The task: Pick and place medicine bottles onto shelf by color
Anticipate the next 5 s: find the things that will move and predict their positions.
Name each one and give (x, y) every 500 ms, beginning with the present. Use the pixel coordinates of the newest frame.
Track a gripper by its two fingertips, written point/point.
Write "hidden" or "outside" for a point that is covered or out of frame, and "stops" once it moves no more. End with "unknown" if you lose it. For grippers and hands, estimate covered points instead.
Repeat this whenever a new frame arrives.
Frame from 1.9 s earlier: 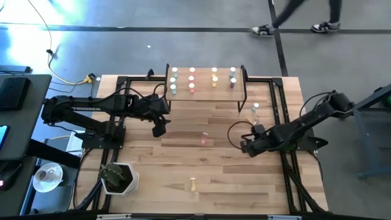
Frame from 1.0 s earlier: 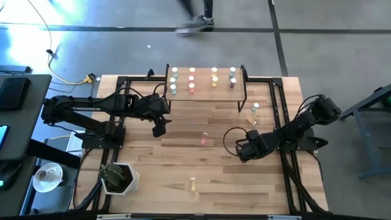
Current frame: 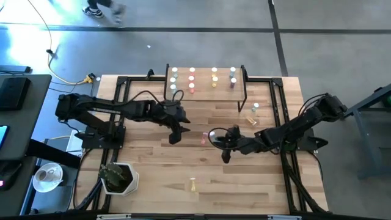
blue bottle with white cap: (213, 136) (209, 135) (208, 130) (208, 127) (208, 125) (208, 125) (207, 124) (206, 122) stops
robot's left gripper: (189, 123)/(190, 130) (201, 129)/(200, 136) (205, 125)/(204, 133) (207, 123)/(207, 130) (212, 120)/(211, 127) (212, 123)/(211, 128) (212, 123)/(211, 127) (210, 120)/(210, 124) (206, 120)/(206, 124) stops
robot's right gripper: (213, 142)/(214, 140) (210, 139)/(211, 135) (208, 134)/(208, 130) (207, 130)/(207, 127) (206, 130)/(207, 126) (206, 130)/(207, 126) (206, 130)/(207, 126) (211, 130)/(212, 121) (219, 113)/(221, 104) (207, 123)/(207, 114) (203, 124)/(204, 115)

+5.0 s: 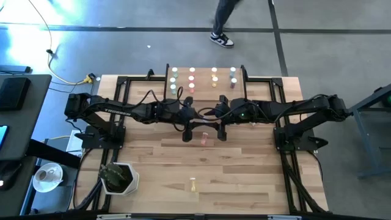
blue bottle with white cap: (205, 121) (205, 120) (206, 120) (206, 119) (219, 110) (234, 98) (243, 92) (238, 92) (235, 91) stops
robot's left gripper: (207, 119)/(207, 123) (207, 119)/(207, 123) (207, 118)/(207, 122) (207, 116)/(207, 122) (205, 110)/(206, 119) (198, 105)/(199, 113) (189, 102)/(190, 111) stops
robot's right gripper: (203, 124)/(204, 115) (203, 122)/(204, 115) (204, 120)/(204, 115) (204, 120)/(204, 115) (209, 115)/(210, 110) (229, 95)/(231, 91) (242, 91)/(245, 87) (235, 91)/(238, 89) (231, 90)/(234, 87) (231, 88)/(234, 85) (230, 87)/(233, 84)

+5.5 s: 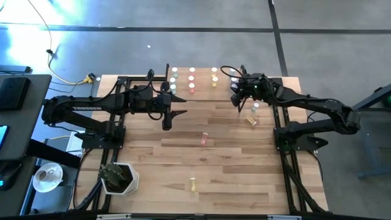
robot's left gripper: (187, 101)/(187, 110) (187, 101)/(187, 110) (187, 102)/(187, 110) (187, 101)/(187, 110) (187, 102)/(187, 110) (186, 102)/(187, 111) (180, 105)/(182, 113) (167, 116)/(171, 122) (155, 118)/(160, 123) (149, 118)/(154, 122) (162, 122)/(165, 128)
robot's right gripper: (231, 87)/(233, 85) (231, 88)/(234, 85) (231, 88)/(234, 85) (231, 88)/(234, 85) (230, 89)/(234, 85) (231, 85)/(235, 81) (231, 79)/(235, 75) stops

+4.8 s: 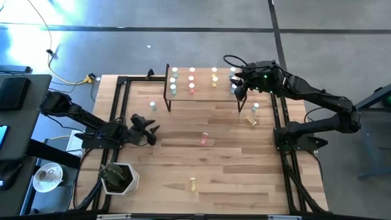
pink bottle with white cap: (204, 139) (204, 139) (204, 139) (204, 139) hidden hidden hidden (203, 138) (204, 138) (207, 135) (214, 129)
robot's left gripper: (155, 121)/(159, 126) (172, 116)/(176, 123) (183, 117)/(188, 125) (197, 126)/(201, 133) (201, 133)/(205, 139) (201, 134)/(206, 141) (201, 135)/(206, 142) (200, 137)/(203, 142) (200, 139)/(201, 142) (204, 136)/(205, 139) (213, 128)/(213, 131)
robot's right gripper: (230, 80)/(234, 75) (231, 82)/(235, 77) (232, 83)/(236, 78) (233, 85)/(237, 80) (231, 89)/(234, 85) (228, 95)/(232, 91) (228, 97)/(231, 92) (228, 96)/(231, 92) (228, 97)/(231, 92) (226, 103)/(228, 98) (225, 108)/(227, 100)

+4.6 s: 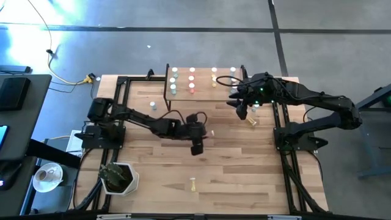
pink bottle with white cap: (208, 134) (216, 127) (220, 119) (222, 115) (222, 114) (222, 114) (222, 114) (220, 107) (216, 97) (209, 88) (200, 89)
robot's left gripper: (206, 134)/(207, 137) (215, 126)/(215, 130) (220, 119)/(220, 122) (223, 116)/(223, 119) (223, 113)/(223, 117) (223, 113)/(223, 117) (222, 111)/(223, 119) (210, 106)/(212, 116) (192, 107)/(194, 116) (184, 112)/(186, 120) (181, 112)/(183, 120)
robot's right gripper: (226, 103)/(228, 98) (224, 111)/(225, 103) (224, 119)/(223, 110) (225, 120)/(225, 111) (224, 119)/(224, 111) (223, 117)/(223, 113) (223, 117)/(223, 113) (223, 111)/(224, 107) (217, 99)/(218, 95) (207, 91)/(208, 87) (199, 94)/(199, 90)

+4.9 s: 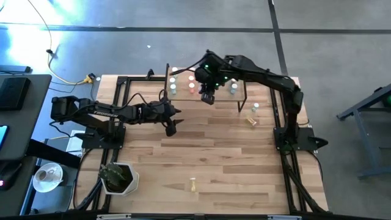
pink bottle with white cap: (201, 88) (194, 91) (192, 91) stops
robot's right gripper: (200, 93)/(201, 89) (194, 96)/(195, 92) (193, 95)/(194, 92) (193, 95)/(193, 91) (193, 94)/(194, 90) (192, 94)/(193, 89) (193, 93)/(194, 88) (199, 93)/(201, 89) (215, 101)/(216, 96) (231, 113)/(234, 108) (242, 122)/(246, 119)

